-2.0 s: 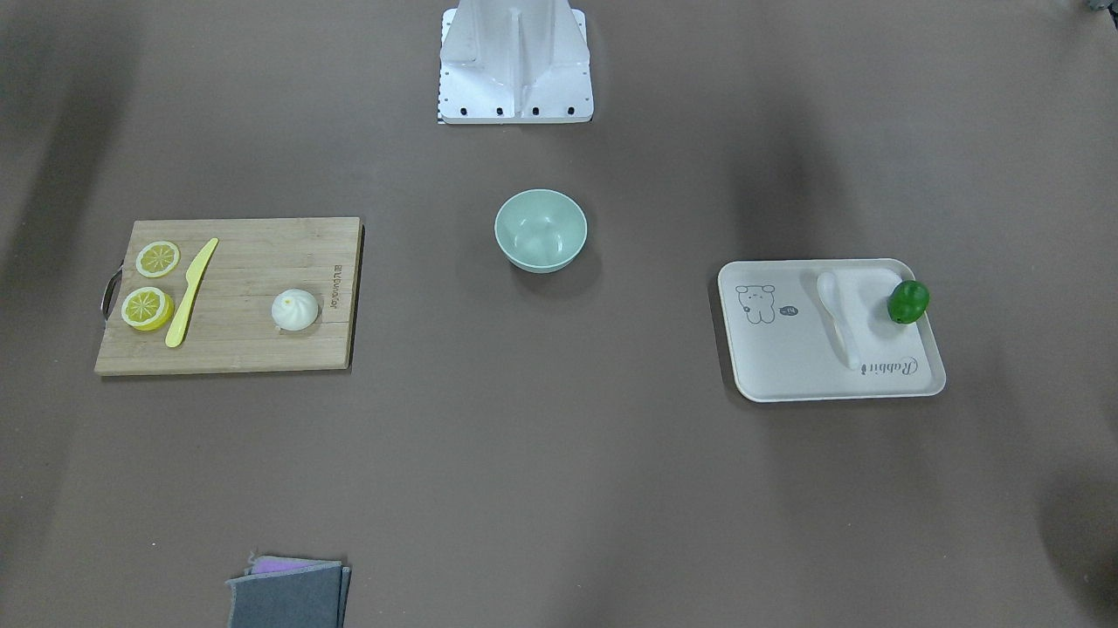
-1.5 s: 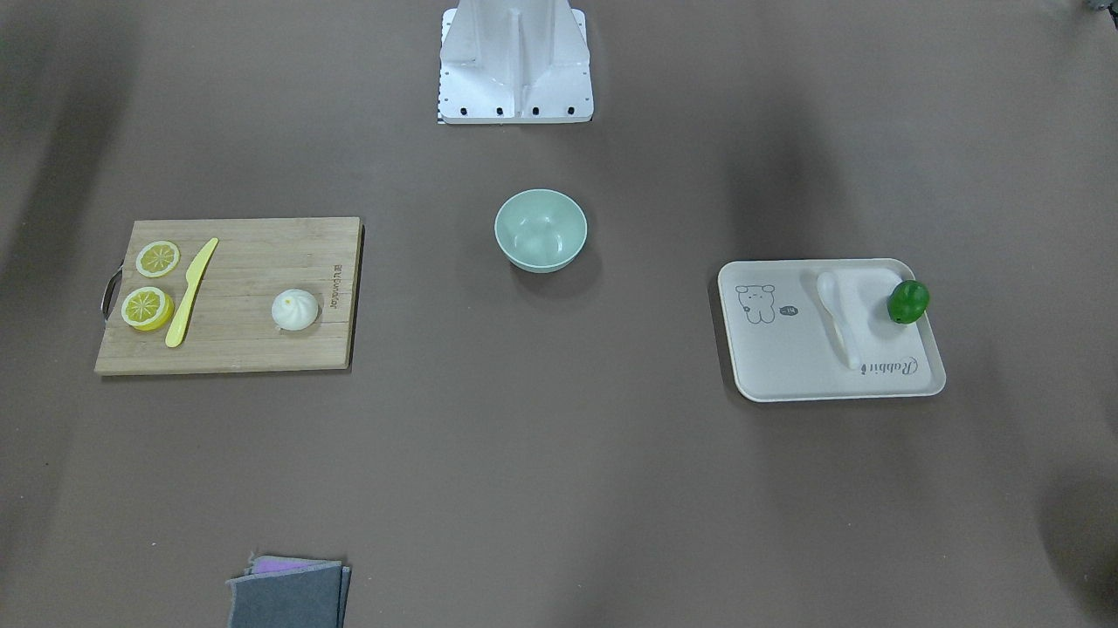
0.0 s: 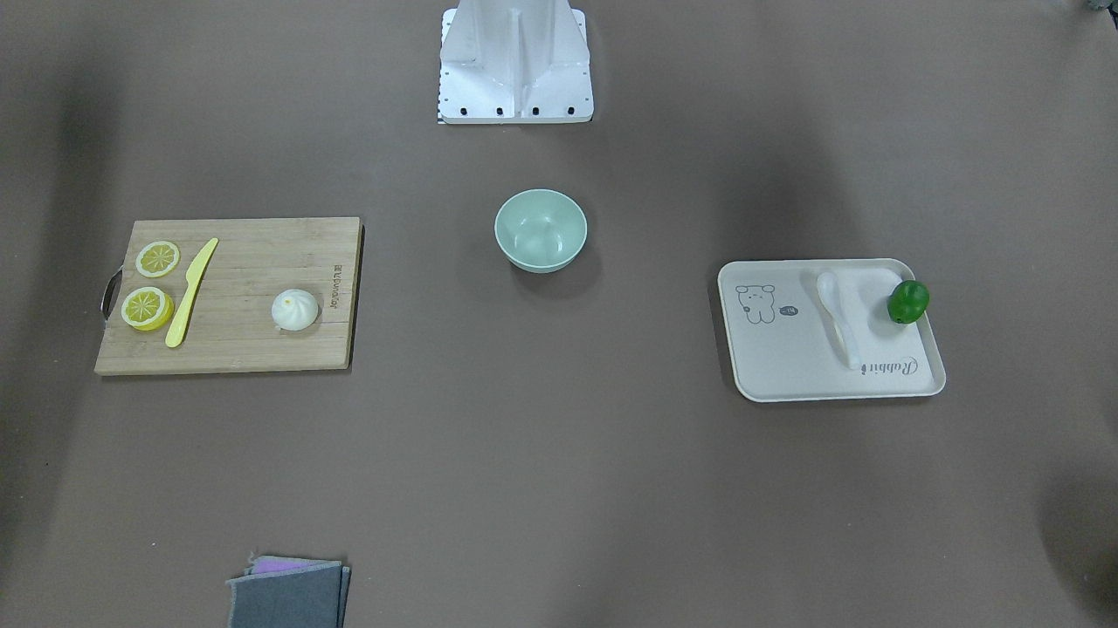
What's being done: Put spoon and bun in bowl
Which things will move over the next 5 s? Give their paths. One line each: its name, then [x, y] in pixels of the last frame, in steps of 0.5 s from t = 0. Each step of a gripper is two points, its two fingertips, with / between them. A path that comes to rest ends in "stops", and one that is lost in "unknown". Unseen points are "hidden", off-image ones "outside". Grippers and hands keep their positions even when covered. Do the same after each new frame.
white spoon: [837, 314] [837, 314] [837, 314] [837, 314] [837, 314] [837, 314] [837, 314] [835, 314] [828, 311] [794, 304] [690, 282]
robot's left gripper: outside outside/[1077, 235] [1095, 273]/[1025, 256] [996, 320]/[935, 312] [916, 356]/[871, 354] [883, 349]/[844, 348] [870, 336]/[840, 335] [860, 335]/[836, 334] [849, 336]/[835, 335] [817, 327]/[807, 326] [691, 303]/[681, 303]
robot's right gripper: outside outside [174, 241]/[101, 252] [272, 248]/[205, 250] [308, 254]/[239, 252] stops

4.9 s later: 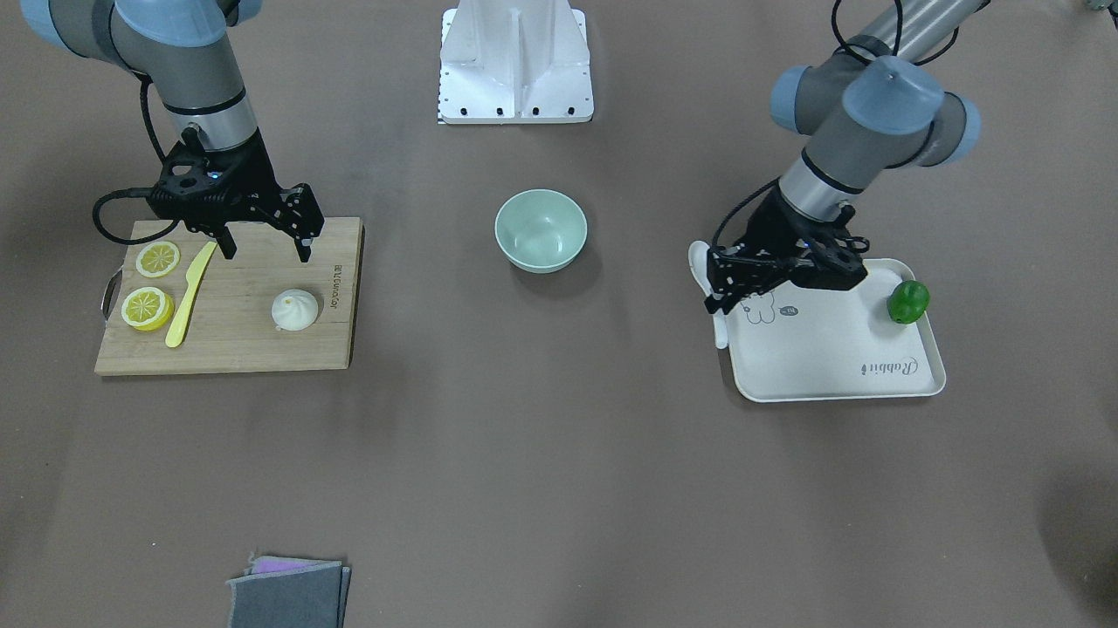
white spoon: [707, 290] [609, 249] [546, 230] [542, 247] stops
white bun: [295, 310] [295, 310] [295, 310] [295, 310] [295, 310] [295, 310] [295, 310] [310, 308] [341, 302] [372, 296] [422, 276]
robot's left gripper: [718, 310]/[709, 310] [593, 268]/[584, 267] [550, 237]/[541, 235] [554, 233]/[533, 228] [581, 235]/[535, 225] [730, 256]/[674, 244] [932, 266]/[869, 249] [991, 265]/[926, 246] stops
robot's right gripper: [305, 259]/[236, 256] [306, 259]/[237, 256] [308, 258]/[239, 255] [309, 258]/[240, 255] [309, 258]/[240, 255] [315, 262]/[246, 261] [313, 285]/[251, 284] [318, 312]/[267, 313] [311, 315]/[284, 316] [358, 309]/[340, 309] [478, 253]/[467, 253]

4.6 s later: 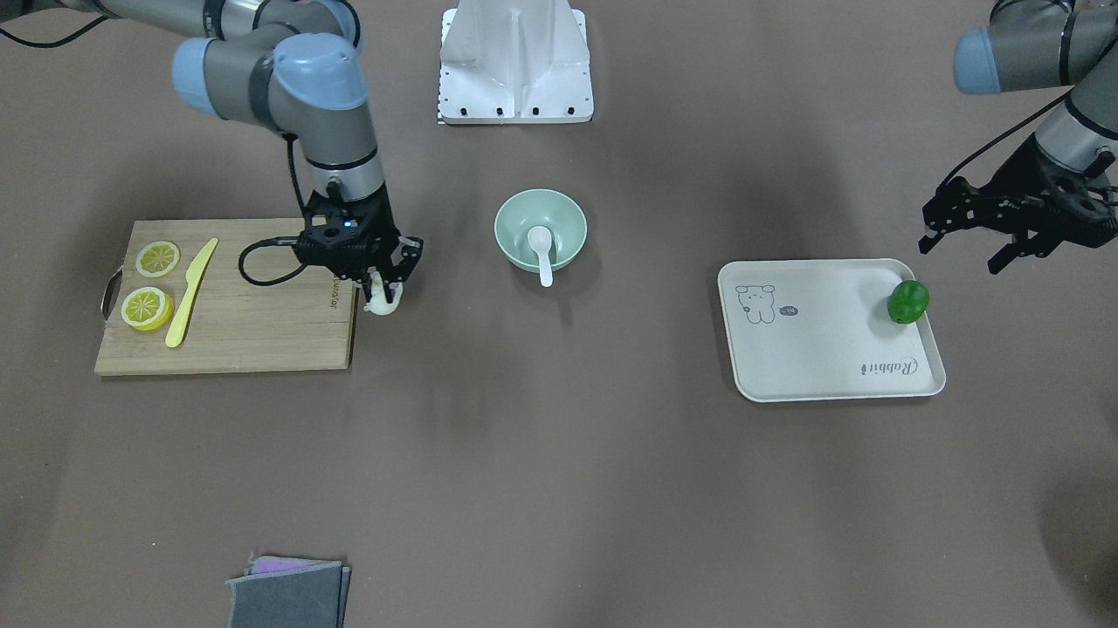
white bun: [381, 295] [438, 269] [495, 244] [536, 225] stops
robot's left gripper: [987, 269]/[923, 251] [987, 271]/[923, 253] [987, 273]/[924, 255] [989, 274]/[925, 256] [1041, 273]/[975, 266] outside/[1072, 236] outside outside stops
robot's right gripper: [389, 300]/[373, 299] [498, 237]/[489, 236] [536, 207]/[520, 207] [571, 195]/[508, 196] [528, 235]/[459, 237] [413, 276]/[338, 281] [165, 282]/[78, 299] outside outside outside outside

